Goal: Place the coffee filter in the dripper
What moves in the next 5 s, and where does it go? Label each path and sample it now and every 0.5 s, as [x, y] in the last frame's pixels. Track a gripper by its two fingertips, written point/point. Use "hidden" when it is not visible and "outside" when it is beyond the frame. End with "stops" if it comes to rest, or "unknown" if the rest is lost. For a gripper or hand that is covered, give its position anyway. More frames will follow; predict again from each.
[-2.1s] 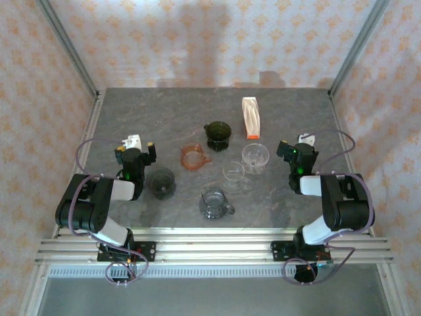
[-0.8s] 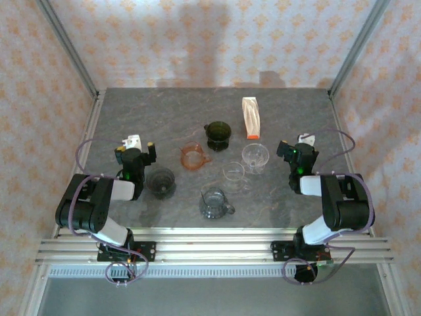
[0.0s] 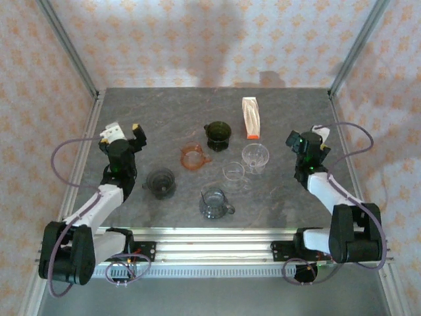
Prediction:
smoky gray coffee dripper: [160, 183] [160, 183] [160, 183] [160, 183] [160, 183] [160, 183] [161, 184] [163, 178] [176, 177] [196, 183] [211, 189]
robot's left gripper: [110, 136]/[133, 126] [105, 144]/[115, 125] [128, 140]/[139, 124] [128, 162]/[142, 146] [122, 167]/[137, 152] [119, 169]/[134, 154] [120, 171]/[136, 156] [121, 171]/[136, 156] [133, 168]/[147, 154] [158, 166]/[174, 156] [155, 164]/[171, 154]
robot's right gripper: [298, 134]/[320, 145] [308, 136]/[322, 156] [271, 135]/[289, 147] [209, 155]/[223, 154] [175, 171]/[187, 168] [171, 176]/[181, 174] [171, 179]/[173, 178] [174, 176]/[174, 176] [200, 172]/[200, 172] [226, 180]/[227, 180] [224, 185]/[224, 185]

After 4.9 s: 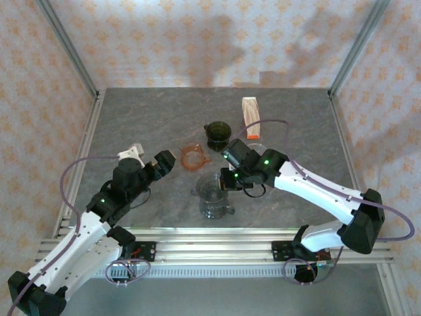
robot's left gripper: [155, 164]/[171, 154] [155, 166]/[171, 155] [155, 166]/[171, 155] [156, 166]/[172, 155] [156, 166]/[172, 155] [159, 168]/[175, 157] [165, 171]/[182, 162] [166, 171]/[183, 162] [167, 172]/[185, 164] stops
robot's right gripper: [223, 185]/[224, 185] [224, 186]/[224, 186] [223, 186]/[224, 186] [225, 189]/[225, 189] [221, 189]/[229, 189] [221, 184]/[238, 185] [249, 134]/[260, 137] [251, 116]/[257, 117] [250, 112]/[254, 112] [252, 107]/[255, 108] [253, 108]/[257, 108]

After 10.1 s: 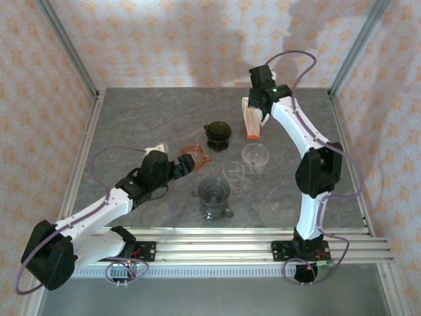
white paper coffee filter: [261, 112] [256, 121] [245, 143] [235, 179] [228, 192] [218, 190] [215, 190] stops
robot's left gripper: [173, 168]/[191, 159] [174, 161]/[192, 153] [167, 167]/[185, 159] [167, 170]/[183, 161] [168, 173]/[185, 164] [169, 173]/[185, 164] [170, 172]/[186, 163] [172, 172]/[188, 164] [178, 170]/[192, 164] [196, 177]/[210, 180] [193, 181]/[202, 183]
robot's right gripper: [262, 100]/[262, 100] [261, 106]/[261, 106] [251, 140]/[251, 140] [237, 176]/[237, 176] [224, 180]/[224, 180] [215, 182]/[215, 182] [210, 183]/[210, 183] [208, 184]/[212, 184] [210, 181]/[221, 179] [229, 182]/[242, 180] [230, 182]/[244, 180]

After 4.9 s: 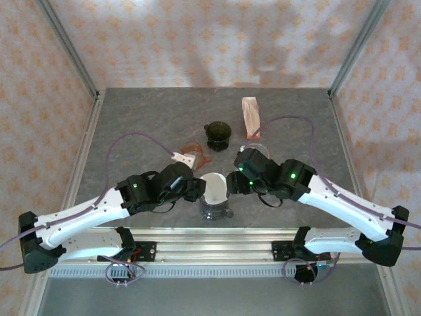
robot's right gripper: [231, 182]/[244, 180] [225, 184]/[237, 181] [228, 183]/[232, 183] [228, 184]/[233, 183] [228, 184]/[233, 183] [218, 184]/[235, 180] [212, 191]/[230, 186] [214, 193]/[231, 188] [214, 195]/[231, 189] [214, 195]/[230, 189] [214, 189]/[231, 184]

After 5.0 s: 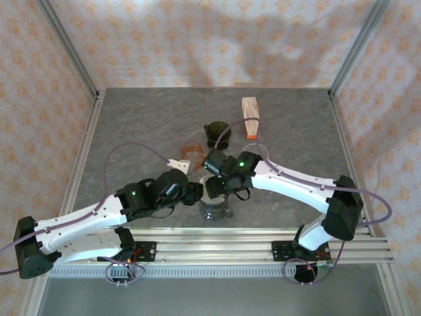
robot's left gripper: [194, 186]/[202, 187] [195, 186]/[203, 187] [195, 186]/[203, 187] [195, 186]/[203, 187] [195, 186]/[203, 187] [193, 186]/[205, 187] [189, 183]/[203, 185] [161, 177]/[181, 176] [150, 184]/[171, 180] stops
robot's right gripper: [214, 191]/[231, 185] [221, 187]/[238, 183] [225, 189]/[243, 184] [225, 189]/[242, 185] [225, 190]/[243, 186] [226, 186]/[244, 182] [229, 180]/[248, 176] [245, 186]/[264, 183] [240, 209]/[252, 205] [232, 215]/[238, 213] [229, 217]/[238, 212]

